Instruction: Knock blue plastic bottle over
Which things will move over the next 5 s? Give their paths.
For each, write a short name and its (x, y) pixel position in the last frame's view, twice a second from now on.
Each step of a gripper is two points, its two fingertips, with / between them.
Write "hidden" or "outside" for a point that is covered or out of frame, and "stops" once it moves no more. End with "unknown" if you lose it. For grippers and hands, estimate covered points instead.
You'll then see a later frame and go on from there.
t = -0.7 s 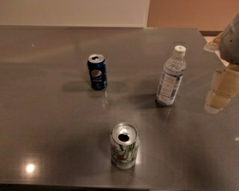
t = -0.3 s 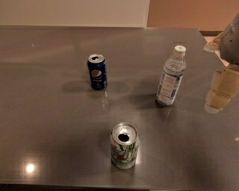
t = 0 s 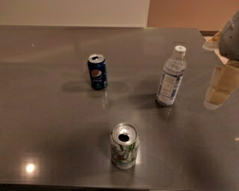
clear plastic bottle with blue label: (171, 77) (171, 77) (171, 77) (171, 77) (171, 77) (171, 77) (170, 75) (170, 72) (173, 69) (178, 67) (183, 67)
robot gripper: (210, 106)/(205, 47) (203, 99)/(200, 46) (196, 95)/(195, 47) (188, 94)/(192, 49) (181, 93)/(188, 51) (175, 90)/(183, 54) (171, 84)/(178, 59) (171, 78)/(176, 61) (174, 75)/(177, 60) (179, 73)/(180, 59) (184, 72)/(185, 59)

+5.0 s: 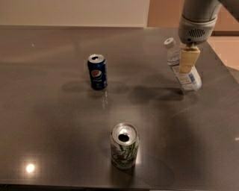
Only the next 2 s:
clear plastic bottle with blue label: (183, 67) (186, 71) (184, 69) (181, 64) (178, 59)
robot gripper: (184, 72)/(185, 59) (187, 76)/(187, 62) (187, 82)/(186, 62) (187, 90)/(184, 59) (186, 97)/(183, 57)

